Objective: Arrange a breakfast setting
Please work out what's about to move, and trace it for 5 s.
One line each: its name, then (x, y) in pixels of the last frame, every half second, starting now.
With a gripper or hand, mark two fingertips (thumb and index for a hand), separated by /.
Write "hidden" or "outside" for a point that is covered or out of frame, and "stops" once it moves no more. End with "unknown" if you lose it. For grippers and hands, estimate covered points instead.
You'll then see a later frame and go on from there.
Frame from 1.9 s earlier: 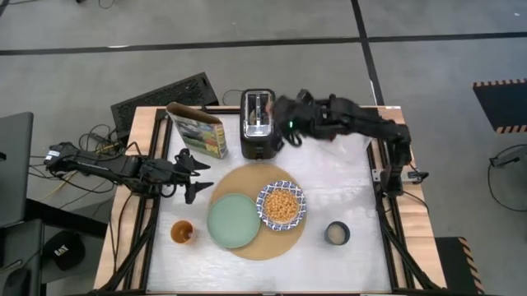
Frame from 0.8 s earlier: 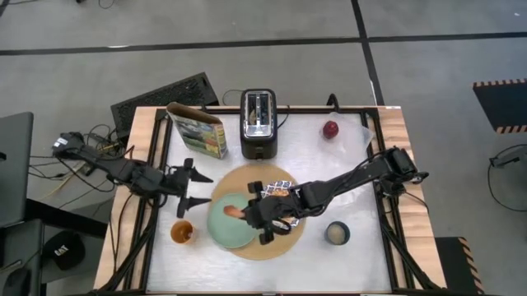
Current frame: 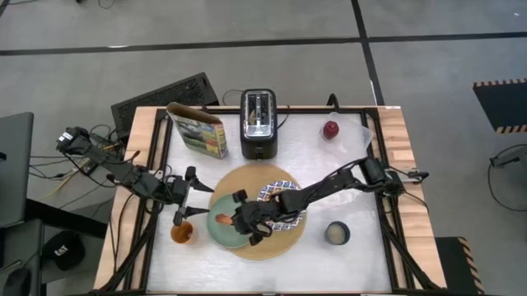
robot's left gripper: (214, 192)/(210, 210) (214, 192)/(211, 210) (214, 192)/(211, 210) (214, 192)/(211, 210) (216, 190)/(213, 208) (220, 186)/(220, 204) stops
robot's right gripper: (231, 224)/(229, 221) (232, 226)/(229, 216) (240, 227)/(237, 212) (270, 213)/(269, 198) (298, 188)/(301, 175) (321, 151)/(331, 143) (331, 134)/(342, 127) (326, 129)/(337, 123) (326, 130)/(337, 123) (327, 126)/(338, 119) (322, 132)/(335, 122)

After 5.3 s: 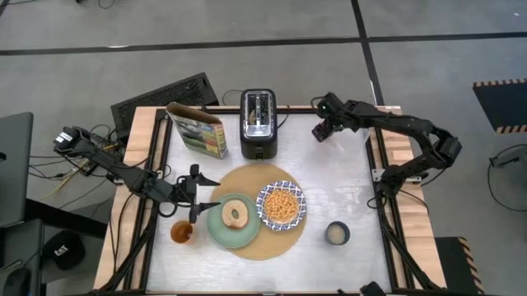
red apple: (327, 129) (320, 130) (313, 131) (307, 132) hidden hidden hidden hidden (255, 181) stops
hand on the right: outside outside outside outside outside outside outside outside (433, 2)/(430, 7) (452, 57)/(449, 64) outside
robot's right gripper: (319, 130)/(332, 120) (320, 135)/(332, 126) (325, 129)/(335, 122) (297, 144)/(304, 133) (265, 178)/(268, 163) (256, 183)/(258, 169) (258, 189)/(259, 176) (257, 191)/(259, 172) (261, 196)/(262, 175) (278, 211)/(279, 191) (287, 214)/(290, 195)

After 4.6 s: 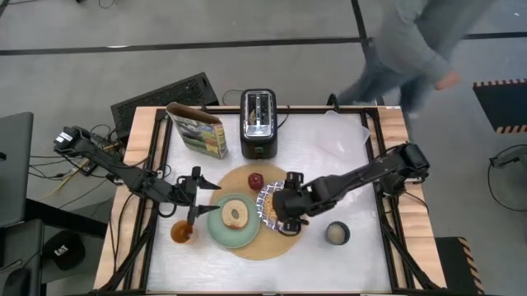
metal spoon: (188, 234) hidden hidden (188, 234) (189, 232) (189, 231) (187, 228) (183, 222) (192, 215) (210, 211) (226, 207)
robot's left gripper: (222, 189)/(221, 207) (219, 196)/(219, 214) (194, 211)/(198, 228) (189, 225)/(192, 243) (193, 224)/(196, 236) (195, 230)/(195, 231) (192, 228)/(192, 229) (187, 219)/(188, 221) (192, 216)/(193, 217) (215, 214)/(215, 215) (233, 211)/(233, 213)
robot's right gripper: (280, 211)/(282, 192) (289, 216)/(292, 197) (292, 219)/(295, 201) (291, 219)/(294, 200) (289, 219)/(293, 200) (289, 218)/(293, 200) (289, 218)/(293, 200) (289, 218)/(293, 200) (290, 217)/(294, 198) (294, 212)/(297, 193) (300, 205)/(306, 187)

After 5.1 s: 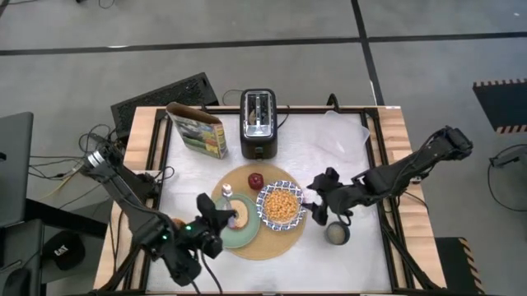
metal spoon: (229, 206) (242, 210) (252, 213) (255, 215) (257, 213) (273, 203) (301, 193) (313, 195) (314, 201) (315, 206) (316, 206)
robot's left gripper: (236, 212)/(236, 213) (250, 219)/(249, 219) (258, 227)/(258, 227) (261, 223)/(260, 223) (261, 223)/(260, 225) (241, 227)/(240, 233) (213, 205)/(216, 212) (214, 206)/(215, 213) (219, 207)/(219, 215) stops
robot's right gripper: (301, 204)/(307, 187) (274, 204)/(278, 187) (255, 196)/(254, 184) (249, 197)/(248, 190) (249, 191)/(248, 190) (267, 183)/(267, 182) (297, 178)/(297, 177) (308, 175)/(310, 174) (315, 182)/(316, 182) (312, 190)/(313, 190) (311, 192)/(315, 190)

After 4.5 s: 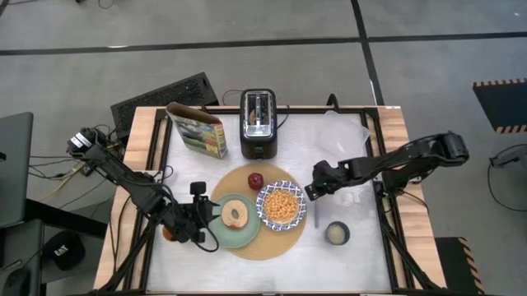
robot's left gripper: (221, 206)/(221, 214) (221, 206)/(221, 214) (221, 206)/(221, 214) (235, 203)/(235, 204) (227, 182)/(227, 182) (208, 173)/(208, 173) stops
robot's right gripper: (312, 190)/(313, 190) (311, 192)/(315, 190) (313, 191)/(319, 189) (309, 167)/(309, 164) (319, 166)/(319, 166) (331, 165)/(331, 165) (331, 168)/(331, 168) (329, 161)/(329, 160) stops

